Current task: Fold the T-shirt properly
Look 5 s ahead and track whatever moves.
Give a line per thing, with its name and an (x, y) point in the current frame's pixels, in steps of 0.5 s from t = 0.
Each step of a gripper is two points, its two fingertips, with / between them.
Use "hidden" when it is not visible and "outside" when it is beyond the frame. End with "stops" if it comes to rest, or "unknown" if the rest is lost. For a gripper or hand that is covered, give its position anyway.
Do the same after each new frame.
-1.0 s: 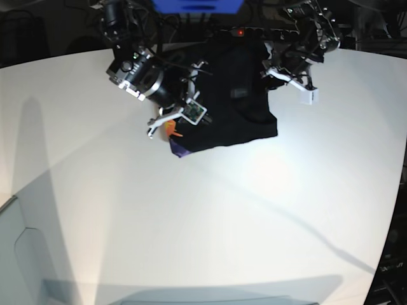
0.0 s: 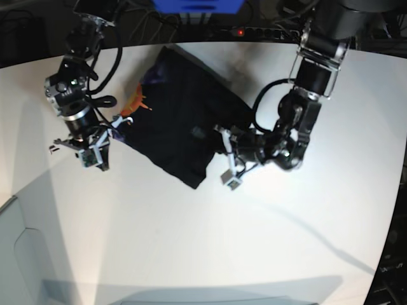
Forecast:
black T-shirt with orange print: (184, 117) (150, 126) (129, 124) (129, 122) (130, 120) (131, 118) (133, 118) (134, 119) stops
robot's left gripper: (218, 143)/(217, 141) (171, 162)/(169, 160) (146, 162)/(145, 159) (139, 161)/(139, 154) (140, 184)/(141, 157) (134, 232)/(130, 201) (318, 198)/(293, 181) (357, 144)/(332, 134) (348, 122)/(333, 116) (343, 67)/(343, 67) (358, 26)/(358, 26)
robot's right gripper: (108, 168)/(107, 169) (51, 159)/(50, 159) (32, 139)/(31, 138) (29, 133)/(28, 133) (29, 133)/(28, 132) (32, 128)/(31, 128) (44, 115)/(43, 115) (77, 105)/(76, 105) (51, 118)/(50, 118) (97, 103)/(96, 103) (149, 74)/(148, 75)

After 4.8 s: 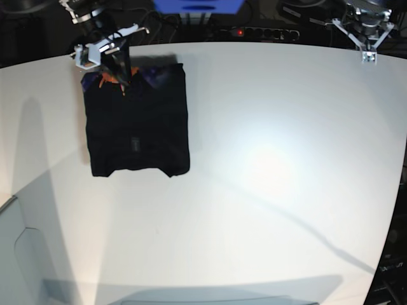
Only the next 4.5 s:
robot's left gripper: (357, 36)/(357, 36) (360, 26)/(360, 26) (361, 26)/(361, 26) (360, 24)/(360, 24) (360, 28)/(360, 28) outside (311, 4)/(311, 4) (280, 17)/(280, 17) (263, 19)/(263, 19) (247, 20)/(247, 20)
robot's right gripper: (129, 84)/(128, 84) (150, 80)/(149, 81) (154, 84)/(153, 84) (127, 103)/(125, 103) (103, 99)/(102, 99) (48, 84)/(47, 84) (67, 26)/(66, 26) (112, 6)/(112, 6) (130, 8)/(129, 8) (120, 5)/(119, 6)

